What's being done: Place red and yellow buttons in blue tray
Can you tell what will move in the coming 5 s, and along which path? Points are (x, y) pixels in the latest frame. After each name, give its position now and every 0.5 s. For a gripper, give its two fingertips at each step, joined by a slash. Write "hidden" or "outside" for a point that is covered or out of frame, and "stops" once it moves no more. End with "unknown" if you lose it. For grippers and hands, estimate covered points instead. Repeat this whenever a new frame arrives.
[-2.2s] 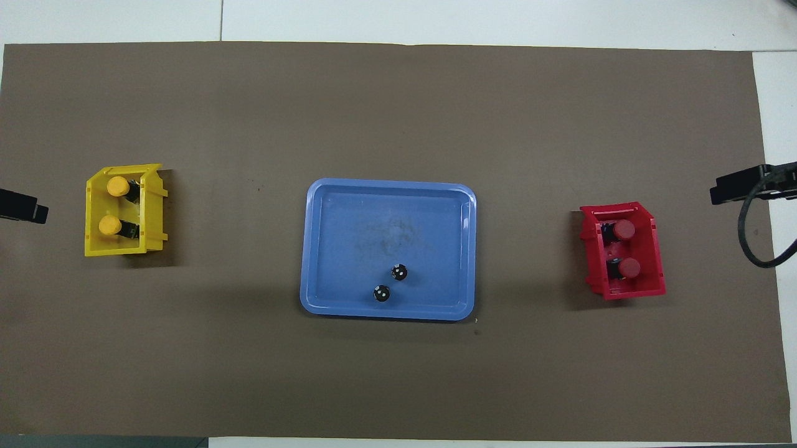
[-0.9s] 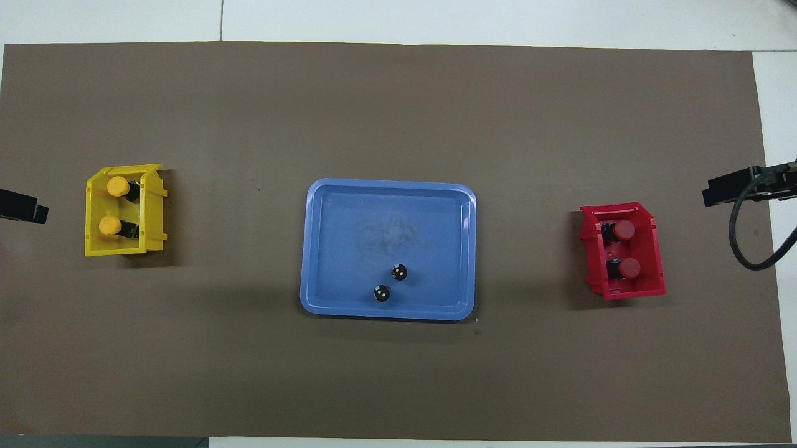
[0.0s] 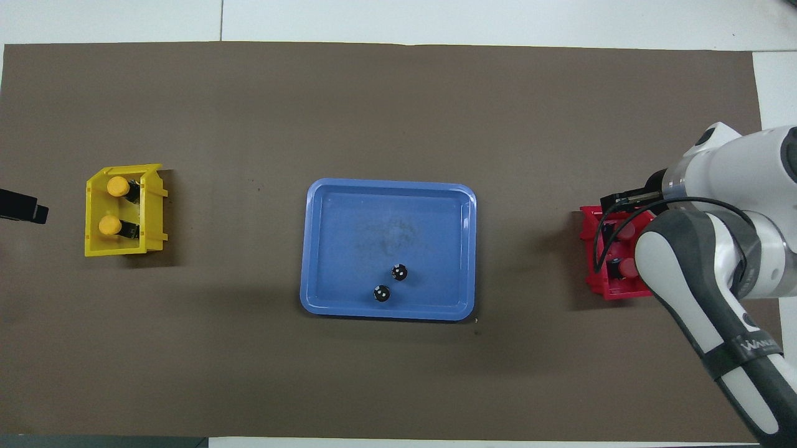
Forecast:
red button with black base: (619, 230) (619, 230) (619, 230) (619, 230) (613, 217) (601, 190) hidden hidden (402, 221) stops
yellow button with black base: (123, 188) (123, 188) (123, 188) (123, 188) (123, 188) (123, 188) (123, 188) (123, 188) (123, 188) (101, 169) (289, 202)
robot's left gripper: (38, 214)/outside (38, 214)/outside (30, 218)/outside (21, 224)/outside (28, 214)/outside (82, 191)/(35, 190) (115, 182)/(76, 182) (129, 185)/(92, 186) (127, 187)/(106, 188) (83, 160)/(58, 161) (290, 192)/(267, 196)
robot's right gripper: (647, 198)/(610, 204) (636, 212)/(605, 216) (634, 221)/(605, 225) (634, 227)/(608, 230) (643, 219)/(622, 222) (518, 191)/(495, 191) (429, 212)/(408, 211) (415, 221)/(393, 220) (514, 188)/(472, 187) (652, 237)/(616, 241) (648, 256)/(616, 263)

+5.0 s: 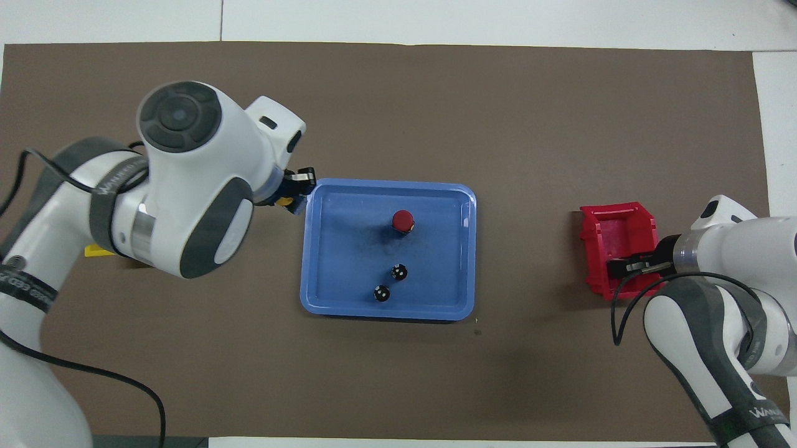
red button with black base: (624, 268) (624, 268) (624, 268) (542, 239) (453, 220) hidden hidden (446, 227) stops
yellow button with black base: (289, 202) hidden hidden hidden (361, 221) stops
yellow button with black base: hidden (118, 227) (118, 227) (118, 227) (118, 227) (118, 227) (118, 227) (102, 218) (134, 198) (287, 218) (320, 222)
robot's left gripper: (290, 192)/(267, 196) (358, 217)/(337, 222) (368, 218)/(343, 223) (272, 188)/(219, 196) (114, 187)/(68, 191) (110, 211)/(75, 212) (121, 220)/(86, 221) (116, 220)/(96, 221) (121, 183)/(97, 187) (298, 210)/(276, 214) (327, 213)/(307, 218)
robot's right gripper: (648, 256)/(616, 263) (643, 262)/(613, 269) (637, 265)/(618, 269) (623, 226)/(600, 230) (468, 213)/(446, 213) (458, 220)/(437, 220) (471, 223)/(432, 223) (574, 190)/(518, 183) (719, 197)/(649, 193) (762, 194)/(689, 193) (765, 193)/(692, 195)

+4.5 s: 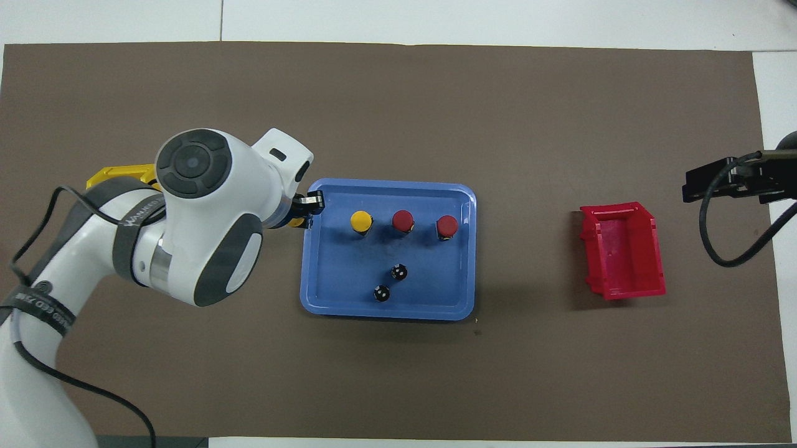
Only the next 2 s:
yellow button with black base: (299, 220) (322, 223) (329, 221) stops
robot's left gripper: (303, 211)/(282, 215) (327, 214)/(307, 218) (336, 212)/(315, 217) (324, 196)/(281, 206) (224, 183)/(169, 187)
robot's right gripper: (762, 194)/(689, 193) (765, 193)/(692, 195) (765, 193)/(692, 195) (786, 195)/(714, 193) (787, 193)/(713, 191)

